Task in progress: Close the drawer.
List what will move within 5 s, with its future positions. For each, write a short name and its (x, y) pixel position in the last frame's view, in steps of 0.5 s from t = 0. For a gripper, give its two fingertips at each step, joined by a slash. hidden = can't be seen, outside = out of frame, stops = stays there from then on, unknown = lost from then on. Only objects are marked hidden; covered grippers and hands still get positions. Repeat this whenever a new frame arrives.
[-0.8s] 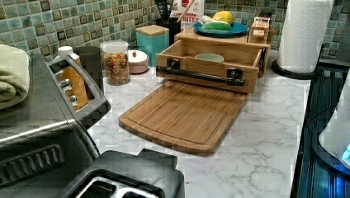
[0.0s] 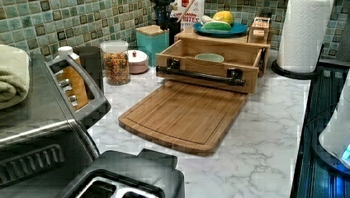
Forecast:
wooden drawer with black handle: (208, 65) (208, 65) (208, 65) (208, 65) (208, 65) (208, 65) (208, 65) (209, 64) (213, 61) (217, 57) (220, 54)
black robot gripper: (162, 29)/(165, 28) (165, 47)/(168, 47) (167, 66)/(171, 65) (167, 75)/(171, 75) (173, 84)/(177, 83) (180, 86)/(183, 85) (186, 88)/(190, 88) (192, 89)/(196, 88) (199, 82)/(203, 81) (206, 75)/(210, 75) (211, 69)/(214, 69)

